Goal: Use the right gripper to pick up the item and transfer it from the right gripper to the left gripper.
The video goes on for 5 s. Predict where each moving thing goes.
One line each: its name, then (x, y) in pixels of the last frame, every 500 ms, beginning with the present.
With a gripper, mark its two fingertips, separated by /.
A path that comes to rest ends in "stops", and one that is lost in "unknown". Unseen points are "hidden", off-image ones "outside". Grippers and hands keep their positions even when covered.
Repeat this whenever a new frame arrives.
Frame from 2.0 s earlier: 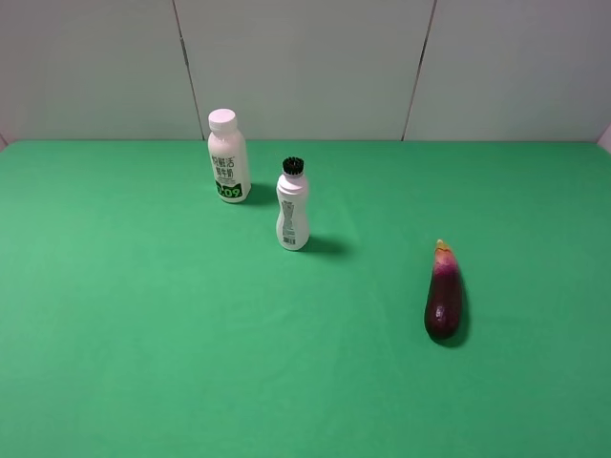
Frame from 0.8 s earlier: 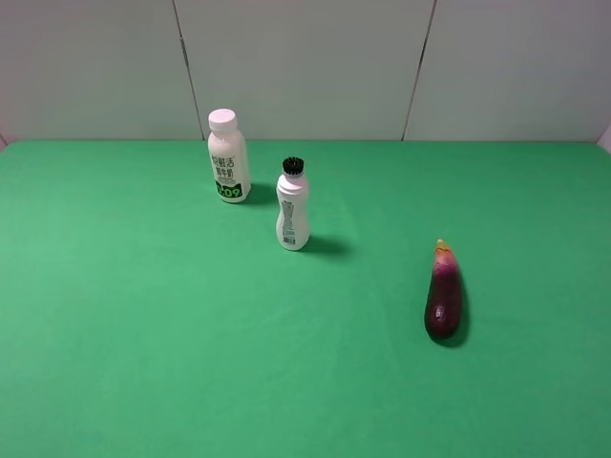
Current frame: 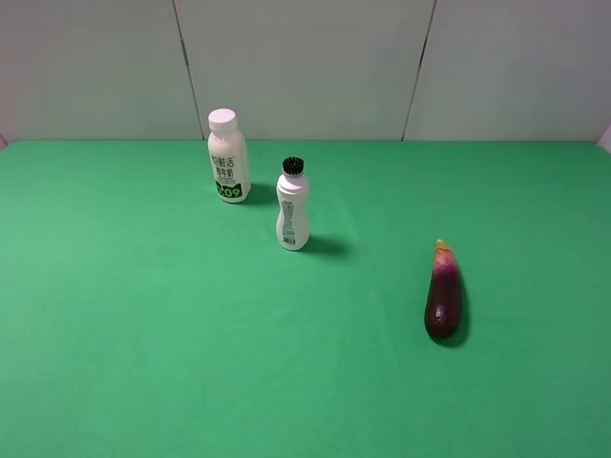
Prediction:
purple eggplant: (444, 293) (444, 293) (444, 293) (444, 293) (444, 293) (444, 293) (440, 290) (443, 284) (459, 267) (478, 256) (439, 253)
right gripper: outside (485, 234)/(567, 214) (430, 295)/(505, 276) (416, 322)/(485, 304) (407, 322)/(476, 305) (412, 334)/(477, 317) (426, 329)/(461, 320) (429, 324)/(466, 314) (447, 313)/(487, 299) (473, 312)/(515, 290) (452, 321)/(490, 296)

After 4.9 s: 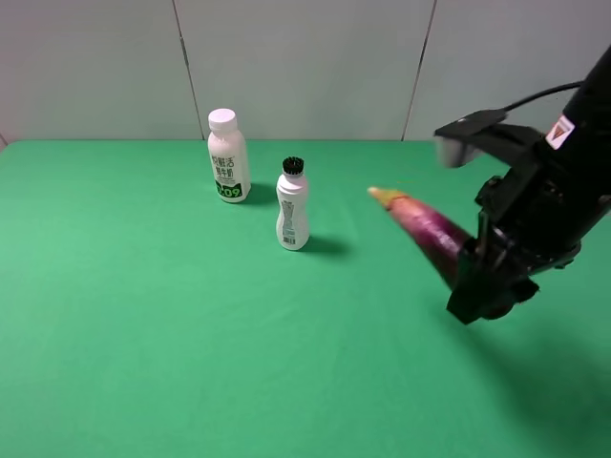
purple eggplant: (446, 248) (406, 277) (394, 282) (373, 248) (366, 262) (352, 273) (346, 273) (343, 278) (342, 281) (342, 284) (344, 286)
left gripper: outside outside (32, 221)/(40, 347) (131, 206)/(121, 327) (207, 178)/(191, 291) (274, 212)/(244, 338) (299, 221)/(275, 331) (306, 239)/(297, 301) (307, 244)/(302, 292) stops
right gripper: (455, 316)/(495, 293) (436, 347)/(467, 312) (431, 354)/(459, 315) (418, 324)/(441, 280) (424, 338)/(439, 290) (404, 340)/(419, 291) (398, 341)/(413, 291) (394, 346)/(409, 295) (393, 349)/(409, 297) (383, 354)/(391, 262) (384, 348)/(399, 233)

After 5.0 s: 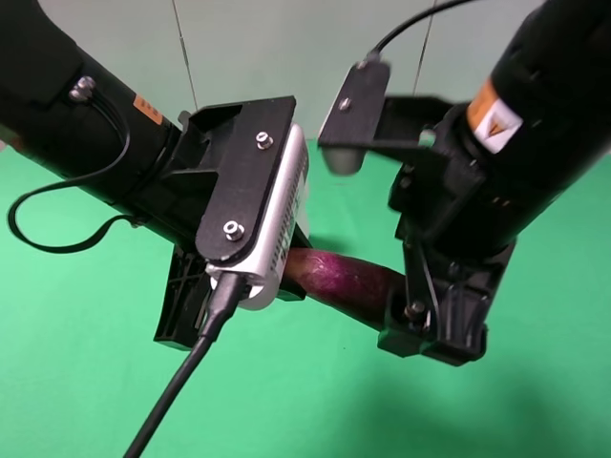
purple eggplant: (344, 286) (344, 286) (344, 286) (344, 286) (344, 286) (337, 301) (309, 254) (209, 143) (35, 142) (37, 171) (77, 187)
left gripper: (309, 248)/(304, 297) (309, 248)/(304, 297) (309, 248)/(304, 297) (309, 248)/(304, 297) (309, 248)/(304, 297) (305, 262)/(296, 310) (272, 231)/(270, 271) (178, 146)/(185, 173) (13, 146)/(14, 170) (11, 178)/(25, 197) (52, 201)/(69, 215)
right gripper: (385, 347)/(401, 232) (440, 334)/(477, 216) (541, 336)/(584, 223) outside outside outside outside outside outside outside outside

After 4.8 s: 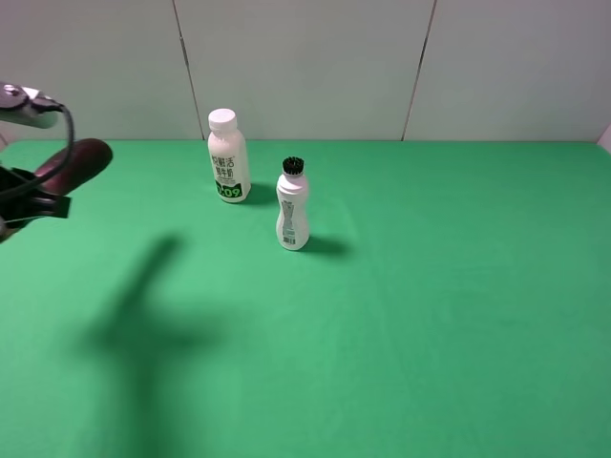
purple eggplant: (59, 178) (116, 205) (156, 227) (162, 234) stops
left gripper: (32, 194)/(49, 209) (95, 216)/(113, 229) (127, 225)/(153, 245) (114, 218)/(156, 249) (76, 191)/(121, 222) outside outside outside outside outside outside

